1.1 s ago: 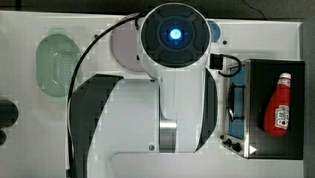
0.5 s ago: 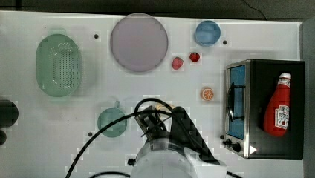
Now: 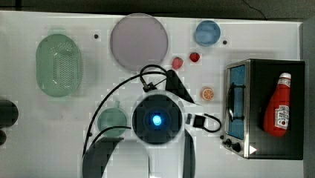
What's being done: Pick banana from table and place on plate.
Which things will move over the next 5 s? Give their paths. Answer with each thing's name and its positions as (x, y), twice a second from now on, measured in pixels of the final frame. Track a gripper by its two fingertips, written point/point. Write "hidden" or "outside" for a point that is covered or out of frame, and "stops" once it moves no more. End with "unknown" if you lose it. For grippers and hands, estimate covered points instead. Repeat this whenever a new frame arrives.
peeled yellow toy banana: hidden (159, 112) hidden hidden (152, 113) (153, 111) (157, 98) (152, 55) hidden hidden hidden
gripper: (171, 119)/(156, 94) (170, 120)/(157, 102) (167, 116)/(154, 99) (168, 124)/(157, 109) (156, 113)/(151, 108) (160, 109)/(155, 103) (165, 95)/(159, 88) (163, 50)/(156, 42) (152, 53)/(147, 47) (150, 53)/(141, 44) (149, 44)/(133, 28)

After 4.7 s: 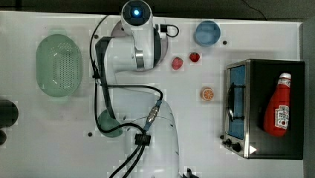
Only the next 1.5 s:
gripper: (149, 47)/(135, 33) (150, 49)/(134, 33) (158, 70)/(139, 50) (185, 117)/(164, 89)

